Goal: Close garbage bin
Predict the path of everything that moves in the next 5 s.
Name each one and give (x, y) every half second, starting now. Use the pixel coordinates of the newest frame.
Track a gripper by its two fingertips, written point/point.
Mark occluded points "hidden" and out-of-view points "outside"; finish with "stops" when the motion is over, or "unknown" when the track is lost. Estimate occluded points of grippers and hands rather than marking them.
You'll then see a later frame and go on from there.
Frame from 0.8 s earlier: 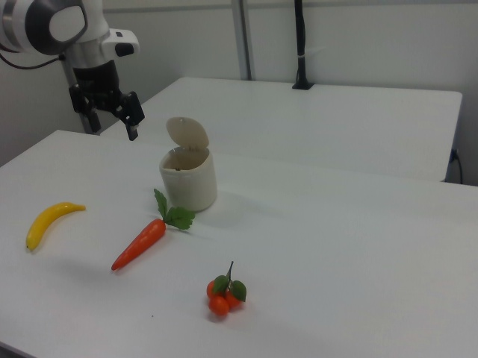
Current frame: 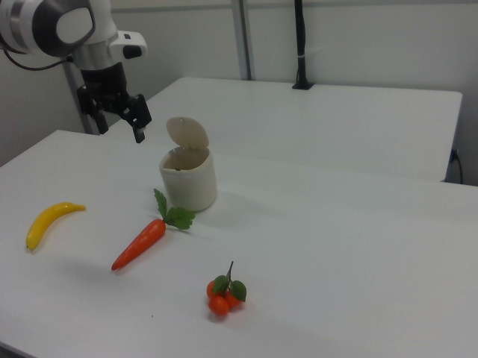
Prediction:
gripper: (142, 142)/(108, 134) (143, 144)/(109, 136) (148, 142)/(116, 135) (146, 142)/(139, 140) (147, 140)/(147, 140) (168, 130)/(168, 130) (185, 114)/(184, 114) (184, 107)/(184, 107) (190, 113)/(190, 113) (192, 117)/(192, 117) (189, 130)/(189, 130)

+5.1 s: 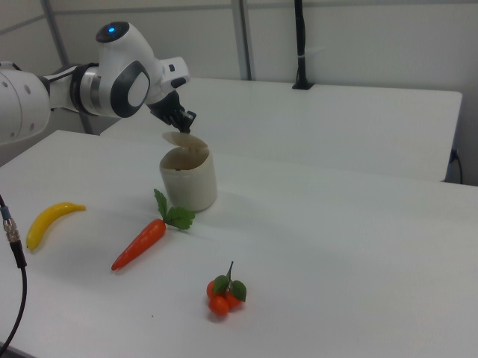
cream garbage bin lid: (185, 140) (184, 149) (185, 153) (185, 156) stops
gripper: (188, 134)/(188, 134) (185, 146)/(185, 146) (181, 155)/(180, 155) (178, 162)/(178, 162) (178, 164)/(178, 164) (179, 163)/(178, 163) (174, 151)/(174, 151) (150, 131)/(149, 131) (116, 132)/(115, 131) (115, 130)/(114, 130) (128, 131)/(115, 127)

